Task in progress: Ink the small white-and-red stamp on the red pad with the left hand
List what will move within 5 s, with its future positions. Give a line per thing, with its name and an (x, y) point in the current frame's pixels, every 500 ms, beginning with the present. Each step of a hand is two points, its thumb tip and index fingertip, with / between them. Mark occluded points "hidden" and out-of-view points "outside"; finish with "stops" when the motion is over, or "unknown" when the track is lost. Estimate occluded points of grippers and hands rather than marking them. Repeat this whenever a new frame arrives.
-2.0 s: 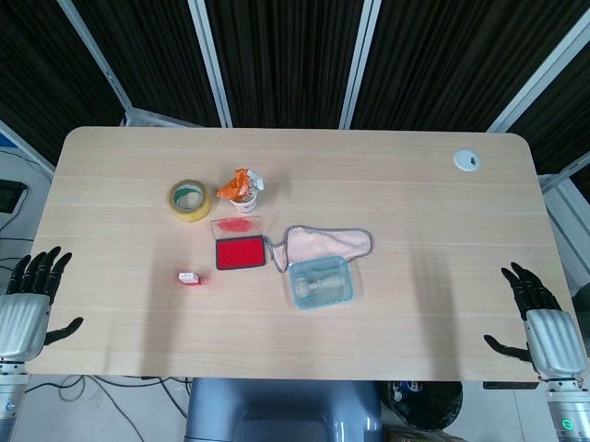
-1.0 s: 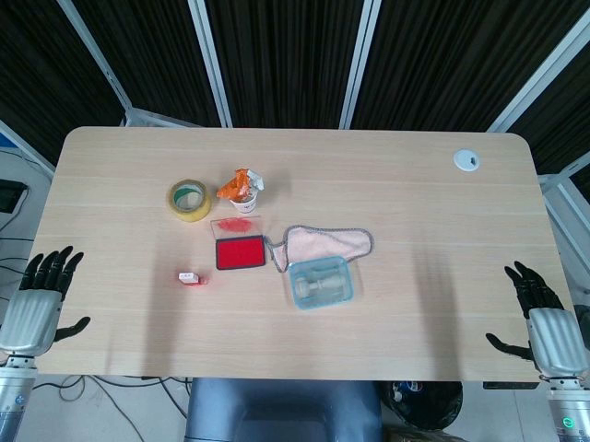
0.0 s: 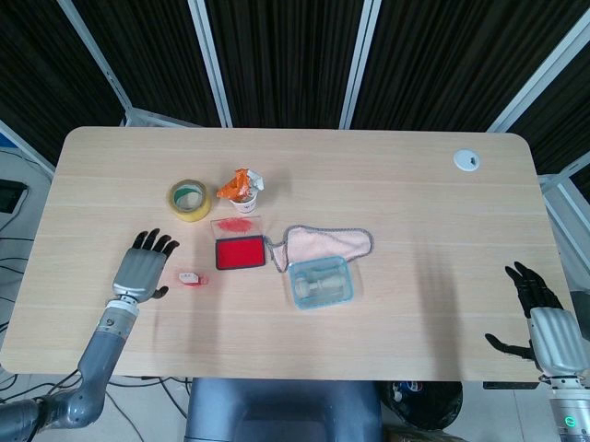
small white-and-red stamp: (189, 278) (189, 278) (189, 278) (189, 278) (189, 278) (192, 277) (201, 270) (215, 259) (226, 251) (231, 252) (231, 253)
left robot hand: (167, 288)/(178, 243) (178, 287)/(188, 252) (186, 286)/(195, 260) (191, 285)/(197, 268) (191, 284)/(196, 271) (194, 283)/(198, 270) (203, 277)/(209, 263) (216, 265)/(220, 250) (228, 258)/(234, 242) (232, 258)/(239, 243) (232, 259)/(240, 244)

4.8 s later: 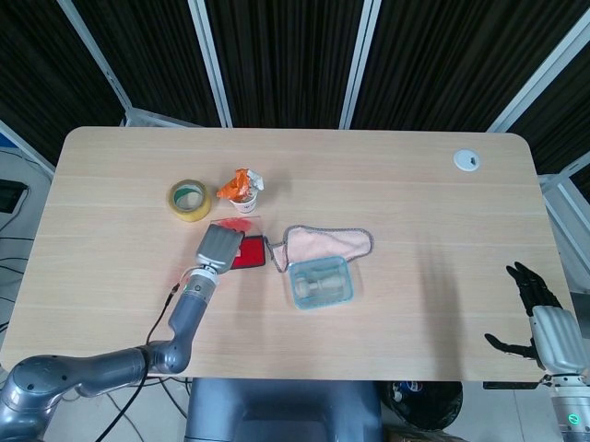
small white-and-red stamp: (231, 252) (231, 253) (231, 253) (231, 253) (230, 253) (230, 253) (226, 254) (207, 263) (195, 273) (191, 277) (191, 277)
left robot hand: (232, 259)/(240, 244) (232, 260)/(240, 245) (232, 260)/(240, 245) (232, 260)/(239, 245) (231, 260)/(239, 245) (231, 259)/(239, 245) (227, 261)/(234, 245) (210, 269)/(216, 252) (197, 278)/(204, 262) (195, 282)/(201, 266) (195, 283)/(200, 267)

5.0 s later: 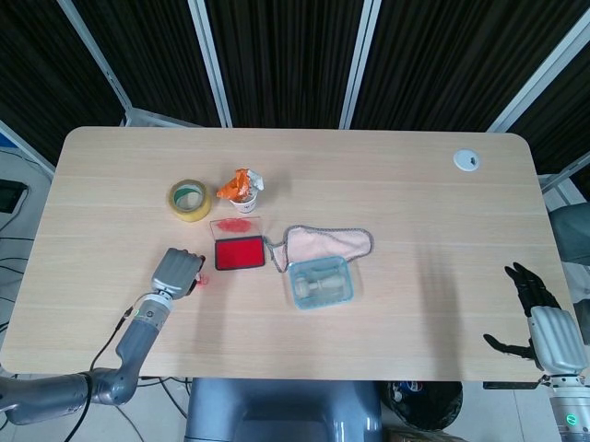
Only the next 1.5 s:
left robot hand: (195, 283)/(200, 267) (192, 283)/(198, 265) (189, 284)/(199, 259) (187, 291)/(205, 245)

